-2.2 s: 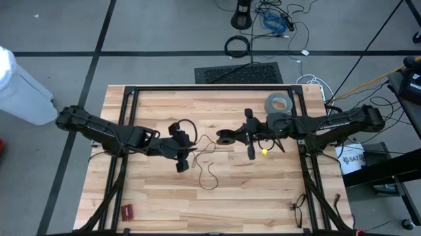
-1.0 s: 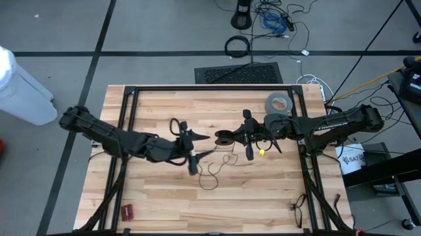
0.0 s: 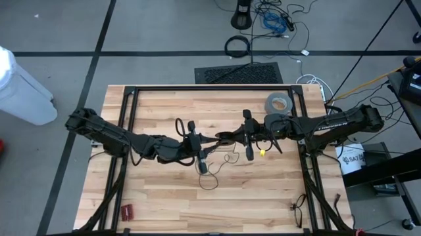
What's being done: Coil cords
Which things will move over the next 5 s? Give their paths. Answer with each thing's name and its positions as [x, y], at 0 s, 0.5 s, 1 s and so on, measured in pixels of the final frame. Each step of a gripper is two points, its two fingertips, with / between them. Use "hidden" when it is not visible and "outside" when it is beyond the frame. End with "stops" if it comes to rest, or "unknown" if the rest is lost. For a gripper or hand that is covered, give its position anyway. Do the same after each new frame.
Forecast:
black wire spool: [224, 138] [224, 138] [216, 140] [211, 143] [212, 146] [212, 149] stops
robot's left gripper: [220, 140]/[221, 145] [221, 142]/[221, 142] [214, 143]/[214, 143] [207, 152]/[207, 152] [207, 153]/[207, 153] stops
robot's right gripper: [225, 137]/[225, 137] [225, 137]/[225, 136] [231, 139]/[231, 136] [231, 142]/[230, 138] [223, 142]/[223, 138] [220, 144]/[220, 140] [221, 148]/[219, 140] [222, 148]/[220, 139] [220, 149]/[219, 140] [219, 150]/[217, 141] [217, 149]/[216, 145]

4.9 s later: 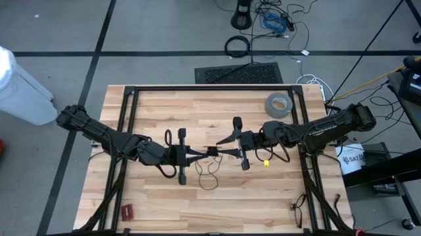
black wire spool: [212, 151] [212, 149] [214, 144] [226, 134] [230, 134] [233, 134] [234, 134] [234, 134] [234, 135] stops
thin dark cord: [210, 168] [211, 167] [212, 166] [215, 163] [217, 163] [219, 163] [219, 163] [219, 163] [217, 162] [215, 161] [212, 161]
robot's left gripper: [208, 155]/[208, 155] [209, 153]/[209, 155] [203, 143]/[205, 152] [213, 163]/[214, 172] [236, 166]/[237, 174] [239, 156]/[240, 164] [239, 156]/[240, 163] [239, 158]/[240, 165] [239, 159]/[240, 163] [239, 160]/[239, 160] [221, 151]/[221, 151]
robot's right gripper: [217, 150]/[216, 144] [216, 146]/[216, 146] [219, 141]/[219, 141] [231, 131]/[231, 131] [236, 131]/[236, 131] [239, 130]/[239, 130] [239, 131]/[239, 131] stops

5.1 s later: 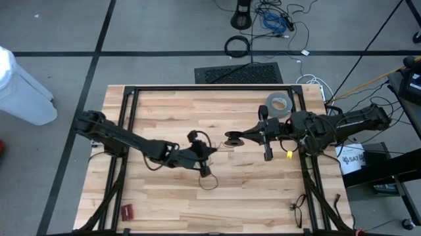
black wire spool: [234, 138] [229, 141] [226, 143] [222, 140] [218, 134] [215, 128] [214, 127] [214, 128] [215, 132] [219, 137] [223, 141]
robot's left gripper: [217, 149]/[217, 149] [203, 140]/[203, 140] [197, 134]/[197, 134] [204, 136]/[204, 136] [204, 131]/[204, 132] [221, 136]/[221, 136] [224, 143]/[224, 143] [227, 147]/[227, 148] [222, 146]/[223, 147] [218, 153]/[221, 159] [216, 160]/[218, 165]
robot's right gripper: [239, 135]/[239, 135] [233, 139]/[233, 139] [232, 141]/[232, 141] [227, 135]/[227, 135] [224, 133]/[224, 133] [219, 128]/[219, 128] [220, 125]/[220, 125] [219, 128]/[219, 128] [220, 130]/[220, 130] [224, 132]/[224, 132] [229, 135]/[229, 135]

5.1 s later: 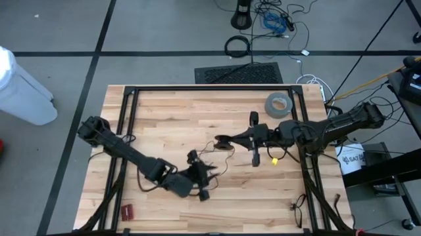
black wire spool: [224, 142] [224, 144] [224, 146] [225, 148] [225, 148] [225, 148] [225, 150] [226, 151] [226, 149] [227, 147] [227, 145]
robot's left gripper: [217, 167]/[219, 173] [222, 175]/[224, 181] [216, 179]/[219, 185] [220, 173]/[222, 178] [220, 174]/[222, 179] [219, 173]/[219, 173] [225, 168]/[225, 169] [226, 155]/[226, 155] [217, 150]/[217, 150] [206, 147]/[206, 148] [203, 145]/[203, 145]
robot's right gripper: [229, 138]/[229, 138] [230, 142]/[230, 142] [230, 143]/[230, 143] [230, 144]/[230, 144] [230, 144]/[230, 144] [230, 145]/[230, 145] [230, 146]/[230, 146] [231, 147]/[231, 147] [231, 146]/[231, 146] [234, 142]/[234, 142] [233, 141]/[233, 141]

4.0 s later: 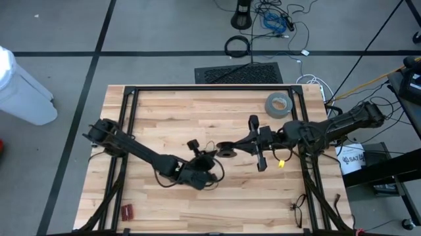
black wire spool: [226, 149] [227, 147] [227, 145] [227, 142] [223, 137] [222, 133] [222, 140] [222, 141] [222, 142] [222, 142] [226, 142]
thin dark cord: [209, 163] [209, 162] [208, 161] [208, 160] [211, 160] [217, 160] [210, 157] [212, 158] [214, 158] stops
robot's left gripper: [217, 150]/[217, 150] [206, 147]/[206, 148] [203, 145]/[203, 145] [201, 142]/[201, 142] [206, 145]/[206, 145] [213, 139]/[213, 139] [193, 137]/[193, 137] [190, 144]/[190, 144] [186, 158]/[188, 167] [206, 158]/[209, 169] [223, 157]/[228, 166]
robot's right gripper: [231, 146]/[231, 146] [234, 142]/[234, 142] [233, 141]/[233, 141] [231, 139]/[231, 139] [228, 135]/[228, 135] [227, 130]/[227, 130] [227, 138]/[227, 138] [227, 139]/[227, 139] [227, 139]/[227, 139] [226, 139]/[226, 139] [230, 137]/[230, 137]

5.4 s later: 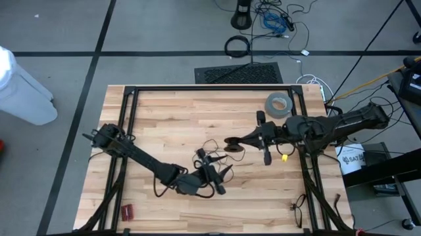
black wire spool: [233, 145] [234, 146] [234, 147] [234, 149] [229, 148] [221, 143] [213, 139] [212, 139] [211, 137] [211, 134] [210, 131]
robot's left gripper: [227, 155]/[232, 164] [232, 154]/[235, 162] [231, 156]/[231, 156] [223, 149]/[223, 150] [211, 144]/[211, 144] [210, 150]/[210, 150] [214, 147]/[214, 147] [221, 148]/[221, 149] [222, 146]/[223, 149] [223, 154]/[225, 157] [221, 161]/[223, 165]
robot's right gripper: [238, 141]/[238, 141] [239, 143]/[239, 143] [239, 144]/[239, 144] [239, 144]/[239, 144] [235, 146]/[235, 146] [226, 141]/[226, 141] [218, 135]/[218, 135] stops

